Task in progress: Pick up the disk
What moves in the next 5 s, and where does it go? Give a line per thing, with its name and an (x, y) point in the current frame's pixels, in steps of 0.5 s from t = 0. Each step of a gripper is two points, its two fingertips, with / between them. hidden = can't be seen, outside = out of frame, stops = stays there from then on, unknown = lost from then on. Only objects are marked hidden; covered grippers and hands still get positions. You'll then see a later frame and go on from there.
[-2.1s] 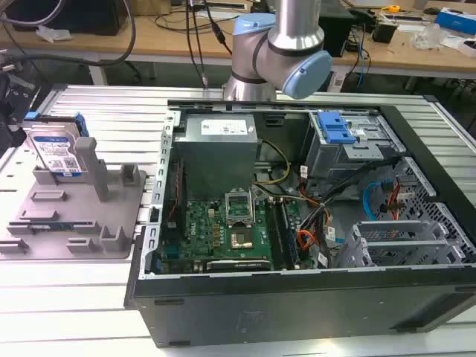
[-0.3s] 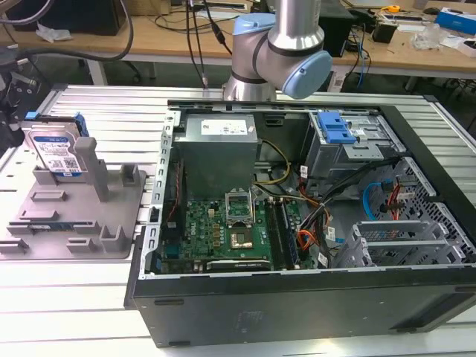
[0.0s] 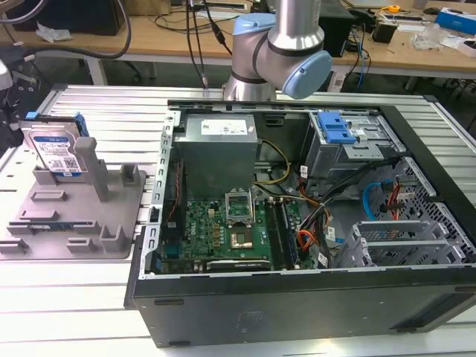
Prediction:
gripper: outside outside outside outside outside (1, 143)/outside (9, 139)/outside (7, 139)/outside (5, 140)/outside stops

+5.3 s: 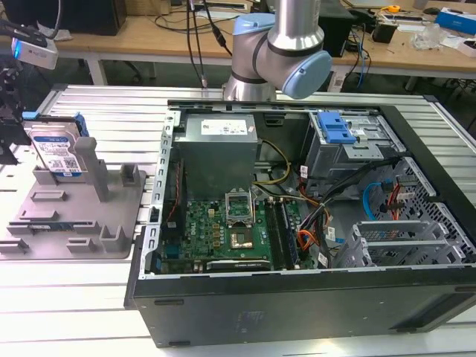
gripper: (4, 142)/outside (17, 123)/(4, 139) (14, 118)/(1, 134) (12, 107)/outside (15, 98)/(3, 112) (14, 98)/(1, 112) (14, 99)/(1, 113) (14, 103)/(2, 117) (14, 104)/(2, 117) stops

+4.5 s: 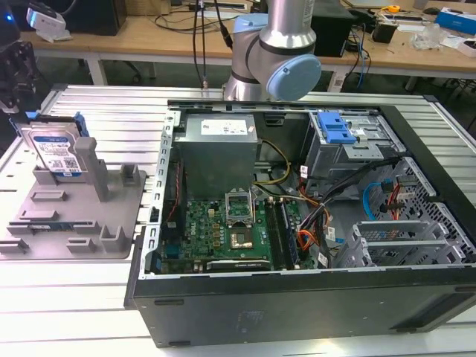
gripper: (15, 105)/(3, 119) (16, 106)/(4, 120) (18, 108)/(6, 122) (19, 109)/(7, 123) (19, 110)/(8, 124) (20, 111)/(8, 125) (20, 112)/(9, 126) (21, 114)/(10, 127) (23, 116)/(12, 130) (24, 118)/(13, 132) (25, 120)/(14, 134)

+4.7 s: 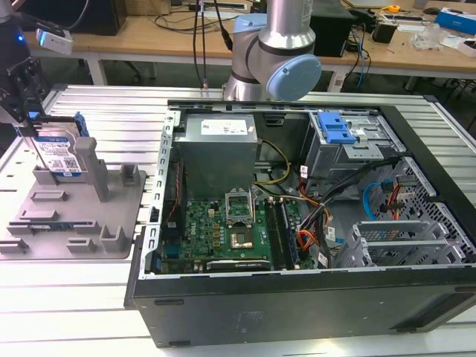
hard disk in blue caddy: (56, 150) (56, 150) (56, 150) (56, 150) (56, 150) (56, 150) (55, 147) (51, 138) (44, 123) (39, 112) (31, 94)
gripper: (24, 119)/(14, 133) (26, 121)/(15, 135) (26, 122)/(16, 136) (26, 123)/(17, 137) (26, 125)/(18, 136) (26, 126)/(18, 136) (26, 126)/(18, 136) (19, 114)/(11, 123) (8, 96)/outside outside outside

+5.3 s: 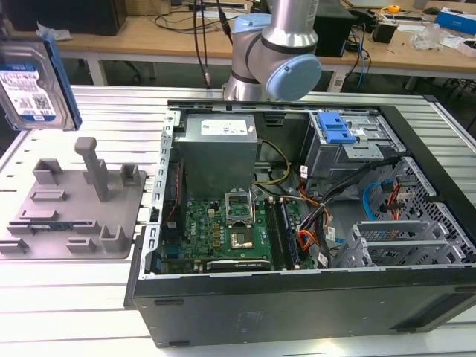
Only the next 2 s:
hard disk in blue caddy: (26, 84) (22, 74) (17, 63) (13, 52) (10, 46)

